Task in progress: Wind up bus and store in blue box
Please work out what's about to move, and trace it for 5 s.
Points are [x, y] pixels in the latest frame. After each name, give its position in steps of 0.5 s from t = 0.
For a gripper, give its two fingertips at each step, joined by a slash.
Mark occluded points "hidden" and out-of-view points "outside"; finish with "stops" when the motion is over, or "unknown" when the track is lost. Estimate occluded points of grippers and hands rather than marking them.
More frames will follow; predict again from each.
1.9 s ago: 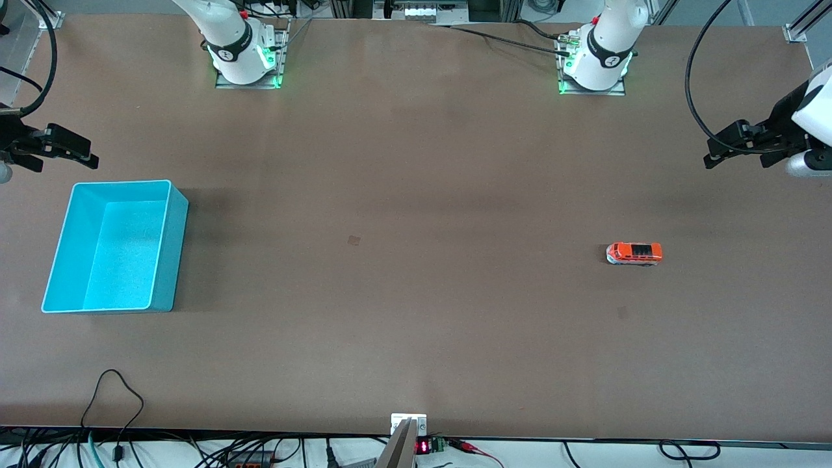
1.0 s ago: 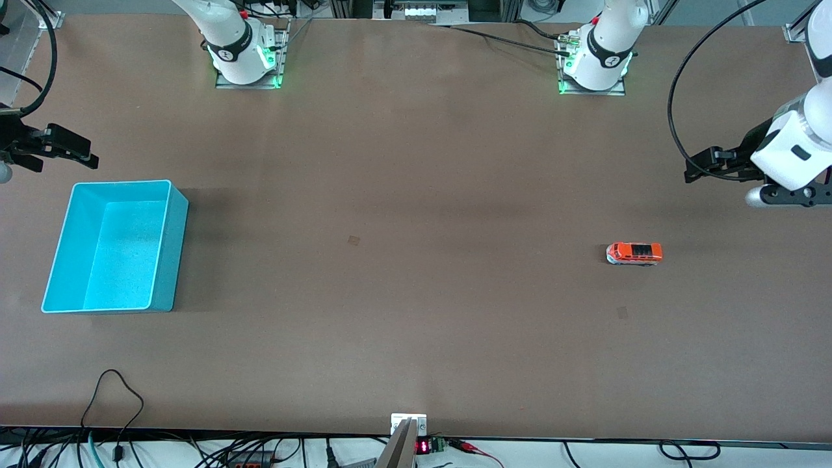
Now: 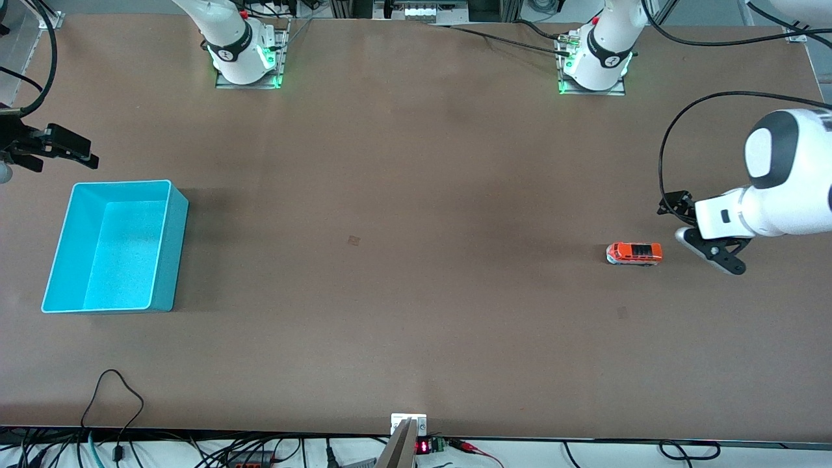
orange toy bus: [634, 254] [634, 254] [634, 254] [634, 254] [634, 254] [634, 254] [634, 254] [638, 254] [652, 255] [675, 254] [687, 253]
robot's left gripper: [660, 210]/[693, 233] [651, 211]/[667, 245] [641, 221]/[651, 256] [635, 230]/[641, 264] [631, 234]/[636, 267] [633, 242]/[634, 261] [633, 243]/[635, 261] [634, 243]/[636, 261] [650, 244]/[653, 262] [671, 244]/[673, 262] [690, 243]/[692, 261]

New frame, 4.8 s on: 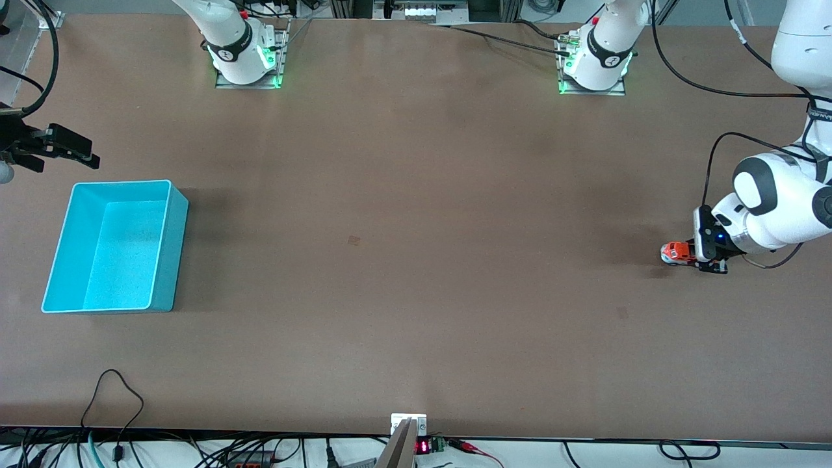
orange toy bus: [689, 254] [682, 251] [640, 246] [534, 234] [427, 222] [321, 210] [235, 202] [209, 199] stops
robot's left gripper: [687, 244]/[689, 261] [685, 231]/[684, 261] [709, 225]/[704, 262] [703, 218]/[701, 257] [691, 217]/[694, 257] [698, 217]/[704, 258] [700, 217]/[708, 257] [703, 219]/[715, 259] [715, 223]/[741, 261] [705, 218]/[741, 250] [693, 214]/[739, 227]
robot's right gripper: [45, 167]/[95, 164] [45, 167]/[96, 164] [45, 167]/[96, 164] [46, 168]/[97, 165] [56, 175]/[106, 172] [70, 183]/[117, 180] [73, 184]/[119, 181] [77, 186]/[123, 183] [84, 189]/[130, 185] [114, 201]/[157, 195] [156, 208]/[193, 190]

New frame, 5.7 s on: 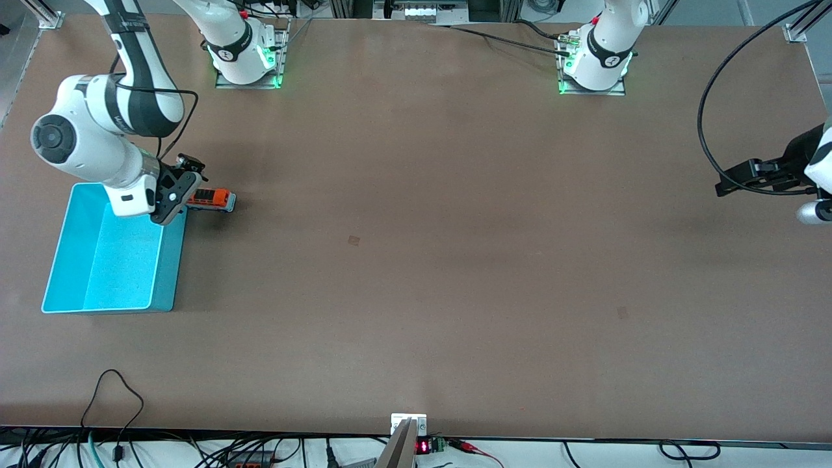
orange toy bus: [209, 199] [209, 199] [209, 199] [209, 199] [209, 200] [208, 204] [194, 212] [146, 215] [123, 222] stops
robot's left gripper: [720, 191]/[771, 188] [712, 191]/[762, 187] [708, 193]/[758, 189] [696, 191]/[748, 189] [703, 189]/[752, 189] stops
robot's right gripper: [178, 209]/[202, 180] [191, 214]/[210, 184] [197, 210]/[212, 182] [194, 213]/[208, 185] [205, 214]/[215, 191] [206, 214]/[214, 199] [186, 218]/[203, 205] [114, 223]/[136, 214] [110, 236]/[130, 230] stops

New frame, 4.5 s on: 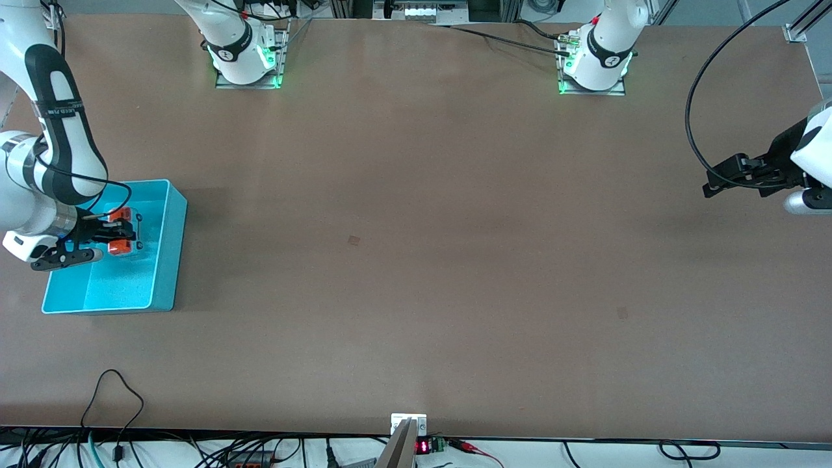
robot's right gripper: [113, 240]/[132, 237] [115, 234]/[133, 232] [118, 230]/[138, 227] [95, 240]/[129, 236] [43, 238]/[87, 233] [16, 211]/[68, 202] [38, 187]/[91, 182] [45, 186]/[97, 183] [46, 186]/[98, 183] [50, 180]/[101, 183] [63, 182]/[114, 183]

